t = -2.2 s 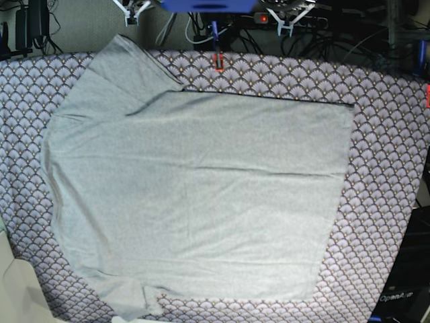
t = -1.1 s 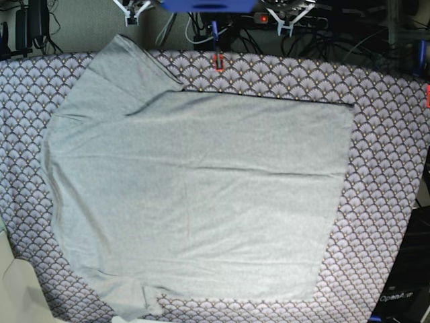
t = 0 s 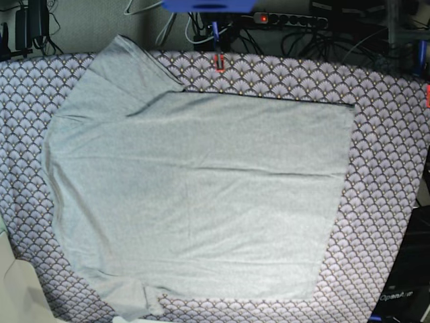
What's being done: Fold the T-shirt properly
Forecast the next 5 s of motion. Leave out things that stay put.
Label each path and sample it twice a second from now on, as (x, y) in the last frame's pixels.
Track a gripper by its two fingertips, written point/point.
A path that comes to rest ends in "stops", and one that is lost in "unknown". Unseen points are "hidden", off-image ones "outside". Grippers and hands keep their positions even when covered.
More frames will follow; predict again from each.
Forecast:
robot's left gripper: outside (307, 24)/(307, 24) (350, 89)/(339, 89) (348, 93)/(330, 93) (339, 102)/(321, 103) (334, 103)/(329, 104) stops
robot's right gripper: outside (86, 46)/(84, 46) (115, 63)/(110, 64) (122, 69)/(111, 71) (119, 70)/(107, 73) (109, 72)/(97, 75) (96, 83)/(85, 85) (76, 84)/(59, 83) (76, 84)/(59, 83) (76, 83)/(59, 82) (90, 78)/(74, 77)

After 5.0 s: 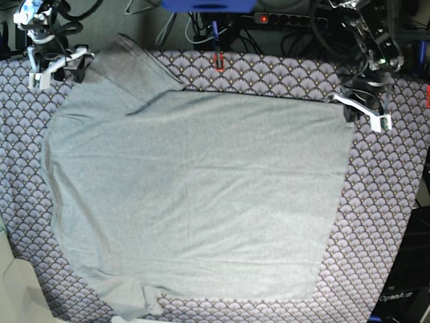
grey T-shirt: (188, 186) (188, 186) (188, 186) (188, 187) (188, 194) (187, 211) (187, 219) (186, 228) (186, 234) stops
robot's left gripper: (332, 103)/(331, 103) (332, 103)/(331, 103) (332, 103)/(331, 103) (333, 105)/(332, 105) (336, 121)/(334, 121) (337, 149)/(336, 149) (325, 184)/(323, 185) (326, 199)/(324, 199) (323, 206)/(322, 206) (320, 222)/(319, 223) (321, 222)/(319, 222)
robot's right gripper: (90, 78)/(74, 77) (99, 82)/(83, 80) (107, 84)/(101, 83) (93, 96)/(92, 96) (84, 114)/(83, 115) (65, 154)/(64, 154) (84, 190)/(83, 190) (79, 210)/(78, 210) (87, 224)/(86, 224) (92, 232)/(91, 232) (97, 224)/(94, 224)

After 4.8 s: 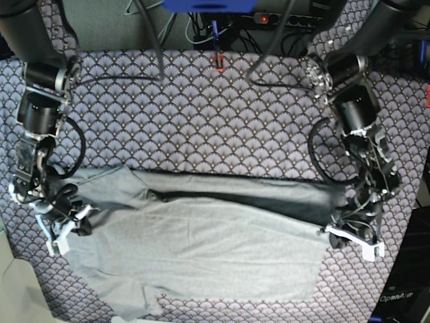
grey T-shirt: (186, 236) (186, 236) (186, 236) (186, 236) (186, 236) (186, 236) (186, 236) (186, 236) (185, 225) (187, 192) (190, 163)
robot's left gripper: (321, 225)/(320, 225) (327, 199)/(309, 203) (326, 177)/(306, 180) (326, 171)/(307, 173) (331, 166)/(312, 169) (337, 171)/(320, 177) (321, 175)/(304, 180) (314, 173)/(313, 174) (332, 170)/(331, 170) (336, 123)/(335, 123) (349, 87)/(348, 87)
robot's right gripper: (96, 224)/(95, 224) (95, 214)/(82, 216) (72, 182)/(57, 184) (66, 181)/(52, 182) (70, 169)/(57, 169) (71, 169)/(57, 169) (71, 169)/(57, 168) (66, 169)/(64, 169) (61, 150)/(59, 151) (61, 116)/(58, 116) (52, 86)/(50, 86)

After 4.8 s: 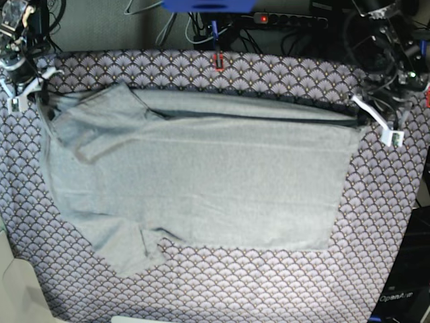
grey T-shirt: (189, 172) (191, 149) stops
robot's left gripper: (349, 105)/(348, 105) (349, 71)/(348, 71) (348, 88)/(347, 87) (347, 81)/(347, 81) (352, 75)/(343, 74) (355, 80)/(334, 77) (360, 62)/(339, 60) (375, 85)/(354, 84) (394, 134)/(371, 132) (374, 173)/(351, 173) (340, 199)/(318, 203)
robot's right gripper: (53, 95)/(51, 96) (58, 75)/(56, 75) (58, 76)/(56, 76) (58, 78)/(56, 78) (54, 74)/(44, 74) (44, 76)/(33, 76) (52, 73)/(39, 72) (36, 75)/(20, 73) (24, 90)/(8, 86) (45, 184)/(27, 184) (71, 211)/(54, 212)

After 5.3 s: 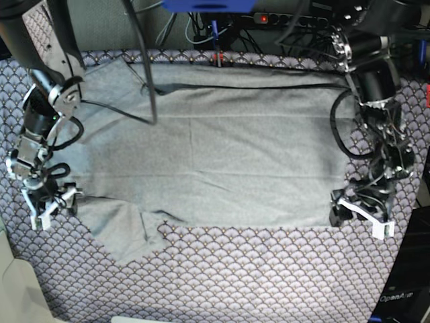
grey T-shirt: (187, 149) (188, 149) (189, 149) (189, 148) (190, 148) (190, 145) (190, 140) (190, 134) (190, 122) (189, 111) (187, 108)
robot's left gripper: (342, 198)/(319, 201) (342, 193)/(320, 196) (333, 197)/(314, 204) (322, 202)/(302, 209) (325, 198)/(305, 205) (319, 197)/(317, 198) (323, 193)/(322, 193) (329, 175)/(329, 175) (347, 154)/(347, 155) (347, 132)/(346, 133) (342, 110)/(342, 110)
robot's right gripper: (84, 206)/(68, 206) (91, 195)/(77, 194) (86, 194)/(84, 194) (89, 185)/(87, 185) (88, 183)/(87, 184) (88, 183)/(86, 183) (75, 182)/(73, 182) (61, 170)/(59, 170) (57, 138)/(55, 139) (57, 105)/(55, 106) (62, 84)/(60, 84)

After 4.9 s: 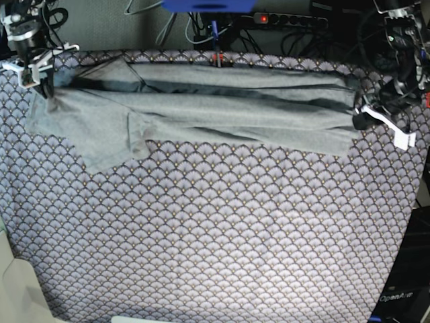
grey T-shirt: (187, 110) (187, 104) (186, 101) stops
robot's left gripper: (342, 111)/(342, 111) (341, 99)/(341, 99) (335, 88)/(335, 88) (339, 87)/(328, 87) (339, 89)/(328, 87) (363, 85)/(345, 82) (362, 82)/(339, 80) (365, 81)/(343, 80) stops
robot's right gripper: (61, 89)/(59, 90) (57, 73)/(54, 74) (59, 68)/(57, 69) (62, 68)/(53, 70) (50, 63)/(29, 65) (33, 112)/(11, 113) (84, 144)/(63, 151) (104, 145)/(84, 150) (106, 141)/(93, 144) (101, 140)/(98, 141) (103, 116)/(100, 118)

